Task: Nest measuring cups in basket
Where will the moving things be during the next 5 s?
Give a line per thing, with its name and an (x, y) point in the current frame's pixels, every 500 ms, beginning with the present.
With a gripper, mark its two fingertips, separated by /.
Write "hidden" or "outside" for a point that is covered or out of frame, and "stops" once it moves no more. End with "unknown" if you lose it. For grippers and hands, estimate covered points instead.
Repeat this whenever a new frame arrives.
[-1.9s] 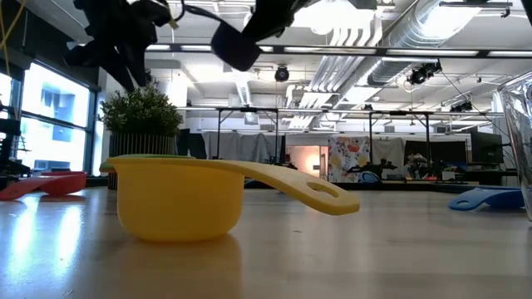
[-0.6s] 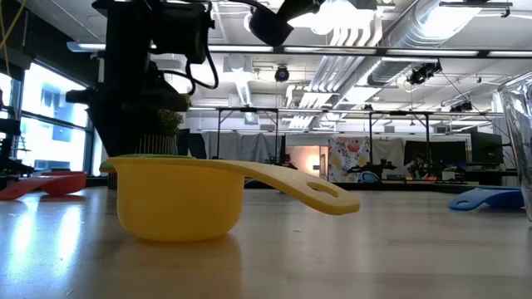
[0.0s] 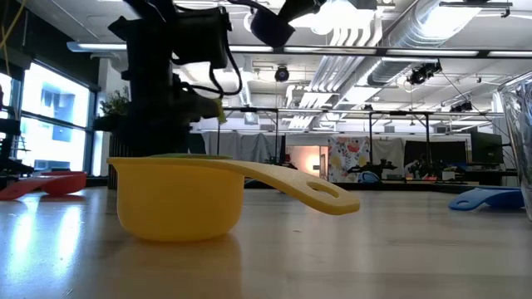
dark purple measuring cup: (268, 24) (273, 29) (284, 26) (250, 23) (212, 33) (200, 70) (205, 110) (213, 127) (214, 135) (211, 165) (210, 168)
green measuring cup: (189, 171) (205, 171) (206, 171) stops
orange measuring cup: (192, 179) (209, 179) (210, 179) stops
robot's left gripper: (156, 178)/(166, 178) (172, 176)/(181, 174) (182, 123)/(188, 120) (186, 66)/(191, 60) (170, 27)/(173, 20) stops
robot's right gripper: (275, 25)/(275, 25) (279, 29)/(279, 29) (294, 33)/(294, 33) (270, 34)/(270, 34) (213, 23)/(213, 23) (212, 79)/(212, 79) (219, 115)/(219, 115) (225, 127)/(225, 127) (226, 135)/(226, 135) (227, 134)/(228, 138) (240, 104)/(242, 110)

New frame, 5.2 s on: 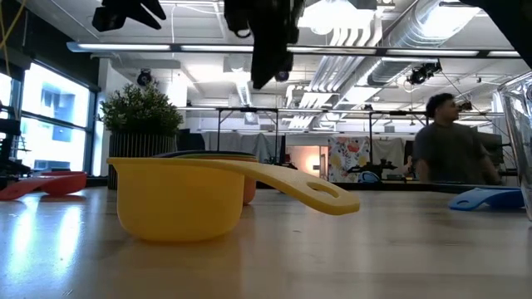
yellow measuring cup: (204, 194) (204, 194) (204, 194) (204, 194) (204, 194) (204, 194) (204, 194) (200, 194) (182, 182) (112, 118) (111, 51)
robot's left gripper: (160, 27)/(164, 20) (150, 12)/(152, 2) (138, 22)/(139, 10) (166, 0)/outside (168, 38)/(164, 12) (134, 93)/(150, 72) (138, 139)/(159, 123) (135, 180)/(158, 167) (135, 192)/(146, 185) (127, 175)/(128, 175) (133, 91)/(133, 91)
robot's right gripper: (254, 81)/(257, 87) (266, 4)/(271, 14) outside outside outside outside outside stops

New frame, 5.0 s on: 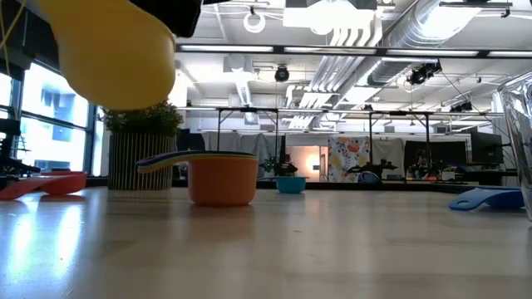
yellow measuring cup: (111, 51) (130, 44) (181, 53) (210, 70) (206, 96) (203, 123) (206, 144) (209, 161) stops
robot's left gripper: (133, 91)/(133, 91) (170, 69)/(170, 68) (211, 74)/(211, 74) (227, 68)/(227, 68) (225, 102)/(225, 102) (224, 126)/(224, 126) (227, 129)/(226, 128) (230, 129)/(228, 128) (214, 115)/(212, 114) (194, 69)/(193, 66) (178, 38)/(178, 34)
robot's right gripper: outside outside/(321, 1) outside/(321, 4) (314, 5)/(321, 9) (314, 6)/(321, 10) (313, 6)/(320, 10) (312, 6)/(320, 10) (312, 6)/(320, 10) (312, 6)/(320, 10) (315, 22)/(322, 25) (304, 49)/(310, 52)

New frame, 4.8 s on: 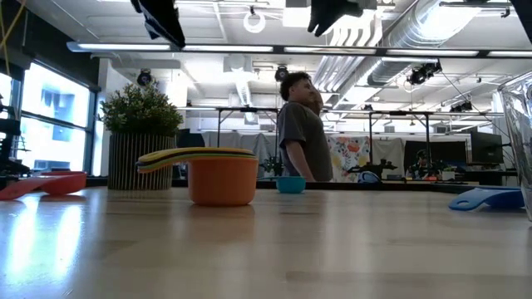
teal measuring cup: (288, 184) (288, 184) (288, 184) (288, 184) (288, 184) (288, 184) (290, 184) (295, 184) (276, 161) (242, 133) (221, 116)
robot's left gripper: (183, 47)/(183, 43) (169, 34)/(169, 31) (161, 39)/(162, 36) (161, 40)/(162, 38) (159, 47)/(160, 45) stops
robot's right gripper: (309, 33)/(315, 37) (296, 79)/(301, 81) (287, 112)/(292, 115) (286, 141)/(290, 143) (288, 150)/(292, 151) (290, 166)/(294, 166) (294, 181)/(297, 181) (300, 181)/(300, 181) (295, 150)/(295, 150) (257, 129)/(257, 129) (231, 116)/(231, 116)

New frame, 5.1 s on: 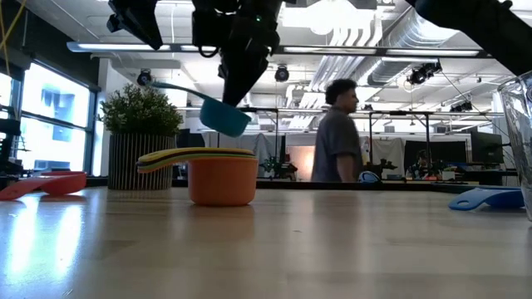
teal measuring cup: (218, 114) (215, 123) (219, 140) (213, 157) stops
robot's left gripper: (158, 48)/(160, 46) (159, 47)/(161, 44) (159, 47)/(161, 44) (159, 47)/(161, 44) (121, 61)/(124, 59) (78, 102)/(82, 102) (50, 137)/(55, 137) (62, 146)/(68, 147) (58, 158)/(63, 160) (59, 168)/(64, 170) (58, 175)/(63, 178)
robot's right gripper: (226, 115)/(226, 115) (223, 123)/(223, 123) (230, 137)/(230, 137) (228, 135)/(226, 136) (230, 89)/(234, 94) (237, 49)/(242, 57) (239, 45)/(244, 53) (252, 54)/(255, 61) (260, 65)/(263, 70) stops

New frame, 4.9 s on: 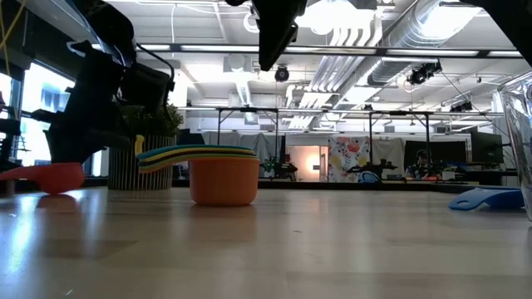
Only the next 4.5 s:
red measuring cup: (51, 177) (60, 180) (70, 184) (94, 145) (135, 92) (178, 61) (207, 79) (210, 105) (209, 119) (208, 138)
robot's left gripper: (58, 175)/(63, 178) (60, 174)/(65, 176) (72, 178)/(72, 179) (104, 140)/(104, 140) (138, 90)/(138, 90) (194, 59)/(194, 59) (220, 81)/(220, 81) (223, 110)/(223, 110) (223, 128)/(223, 128) (224, 129)/(223, 128)
robot's right gripper: (264, 66)/(265, 70) (264, 66)/(265, 71) (263, 66)/(264, 71) (265, 64)/(269, 69) (267, 19)/(274, 26) outside (298, 11)/(306, 13) (305, 25)/(313, 26) stops

